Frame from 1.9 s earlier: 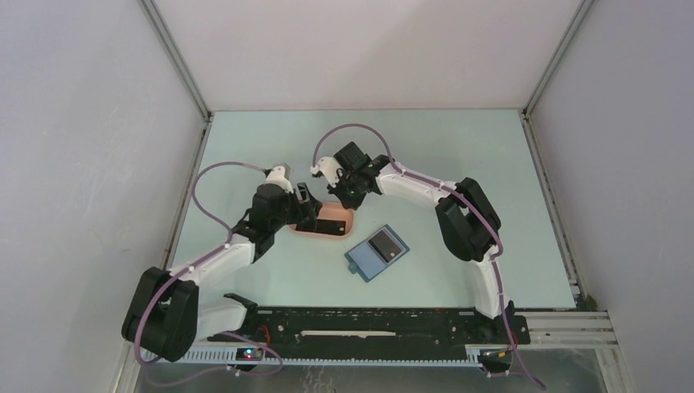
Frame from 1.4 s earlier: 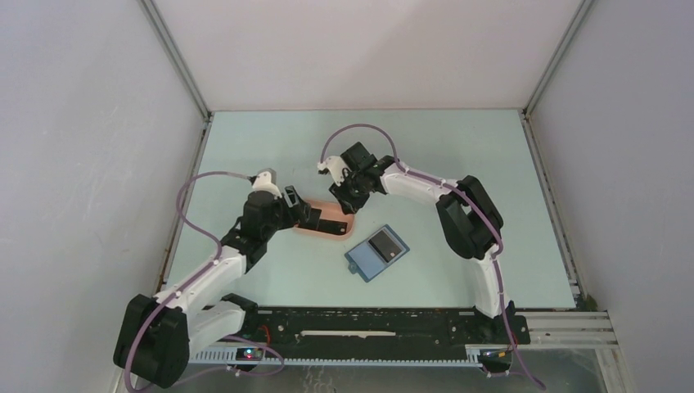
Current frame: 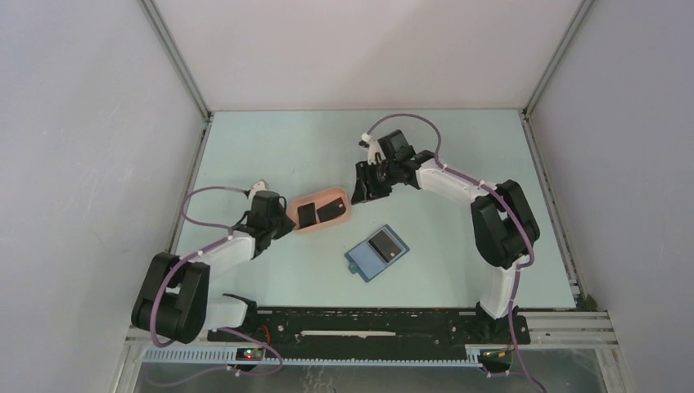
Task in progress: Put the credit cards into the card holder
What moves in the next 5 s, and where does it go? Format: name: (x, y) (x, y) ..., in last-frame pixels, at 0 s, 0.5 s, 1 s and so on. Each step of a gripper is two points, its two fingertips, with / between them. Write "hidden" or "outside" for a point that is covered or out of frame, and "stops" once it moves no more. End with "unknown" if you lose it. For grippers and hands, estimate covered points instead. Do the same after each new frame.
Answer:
pink oval tray: (319, 211) (321, 212) (324, 212) (324, 212) (328, 211) (328, 226) (327, 230) (328, 229) (328, 226) stops
black credit card: (331, 210) (330, 212) (333, 211) (333, 211) (337, 208) (338, 220) (337, 223) (338, 222) stops
black credit card: (307, 215) (307, 219) (311, 219) (310, 219) (315, 221) (320, 240) (320, 247) (320, 246) stops
robot's left gripper: (292, 223)/(292, 223) (293, 229)/(293, 229) (297, 230)/(297, 230) (297, 230)/(297, 230) (293, 224)/(305, 214) (304, 216)/(324, 217) (319, 218)/(339, 221) (322, 222)/(344, 224) (323, 226)/(347, 228) stops
robot's right gripper: (352, 203)/(361, 201) (346, 197)/(357, 195) (340, 191)/(349, 187) (344, 192)/(351, 188) (349, 184)/(349, 184) (339, 196)/(339, 196) (338, 199)/(338, 199) (338, 198)/(338, 198) (339, 198)/(339, 198) stops

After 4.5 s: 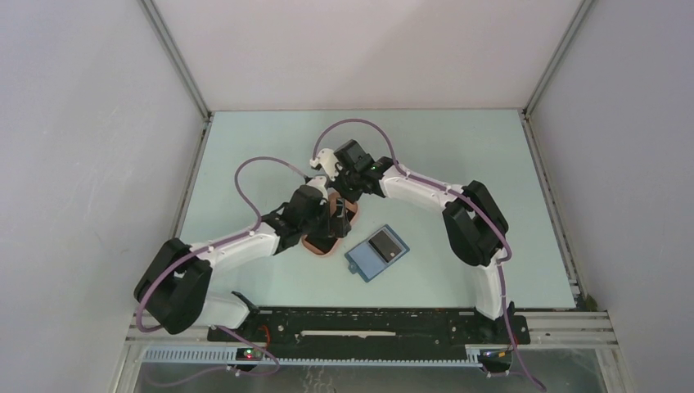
robot's left gripper: (324, 226)/(349, 227) (328, 227)/(351, 227) (334, 227)/(353, 227) (334, 226)/(351, 223) (329, 228)/(348, 224) (329, 230)/(348, 225) (332, 230)/(351, 225) (336, 229)/(354, 224) (342, 227)/(360, 222) stops

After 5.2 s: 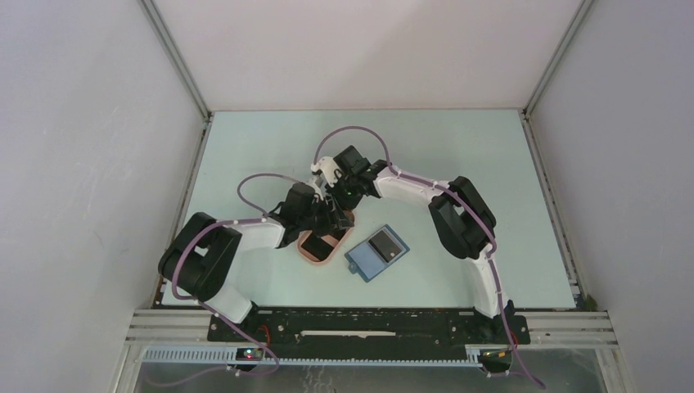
black credit card: (337, 227) (336, 227) (335, 228) (332, 229) (329, 230) (329, 230) (328, 228) (326, 225) (325, 221) (342, 225) (358, 221)
robot's left gripper: (340, 228)/(352, 224) (339, 227)/(351, 221) (338, 228)/(350, 223) (334, 229)/(346, 223) (331, 231)/(343, 225) (328, 228)/(339, 223) (328, 228)/(330, 227) (324, 225)/(324, 225) (320, 216)/(320, 216) (344, 218)/(344, 218) (358, 215)/(358, 215)
robot's right gripper: (340, 208)/(340, 208) (338, 208)/(338, 208) (336, 210)/(336, 210) (333, 210)/(333, 210) (331, 212)/(331, 212) (333, 212)/(333, 212) (333, 214)/(333, 214) (335, 214)/(335, 214) (338, 200)/(343, 193) (374, 200)/(385, 173) (389, 228)/(390, 213)

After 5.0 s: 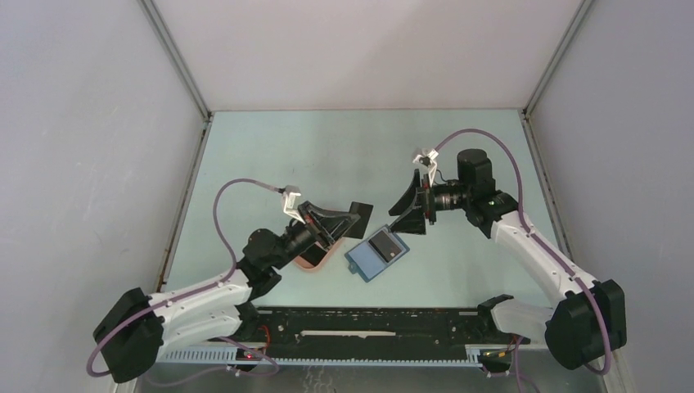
black credit card: (359, 220) (368, 220) (371, 222) (379, 226) (387, 234) (391, 241) stops
robot's left gripper: (359, 214)/(359, 214) (370, 214)/(370, 214) (373, 216)/(373, 216) (356, 212)/(365, 220) (327, 220)/(346, 229) (346, 254)/(360, 257) (353, 256)/(367, 257) (354, 259)/(370, 259) (354, 264)/(364, 264) (358, 260)/(366, 260) (361, 258)/(367, 258)
robot's right gripper: (388, 228)/(389, 213) (383, 219)/(382, 210) (380, 215)/(380, 214) (386, 219)/(386, 219) (395, 228)/(395, 228) (396, 233)/(396, 233) (394, 230)/(394, 230) (392, 233)/(392, 233) (392, 238)/(392, 238) (395, 233)/(395, 233) (397, 233)/(397, 233)

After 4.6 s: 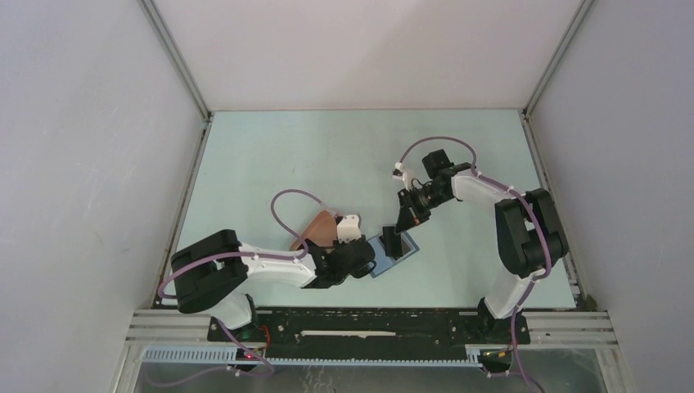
black credit card: (393, 242) (394, 244) (394, 248) (392, 250) (391, 251) (389, 252) (387, 253) (385, 255) stops
robot's right gripper: (396, 232)/(396, 232) (398, 235)/(398, 235) (399, 238)/(399, 238) (395, 242)/(395, 242) (394, 242)/(394, 242) (391, 243)/(391, 243) (389, 243)/(389, 243) (385, 246)/(385, 246) (383, 249)/(384, 248) (380, 249)/(387, 246) (380, 248)/(388, 243)

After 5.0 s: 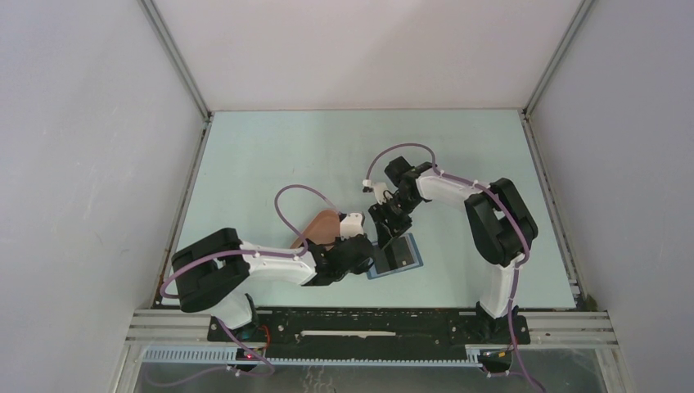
robot's left gripper: (362, 257)/(368, 258) (363, 258)/(368, 258) (365, 259)/(370, 259) (358, 260)/(367, 260) (352, 252)/(363, 253) (347, 241)/(362, 245) stops
robot's right gripper: (380, 248)/(388, 243) (379, 250)/(387, 246) (379, 251)/(388, 249) (382, 248)/(389, 246) (390, 236)/(394, 228) (403, 225)/(406, 214) stops

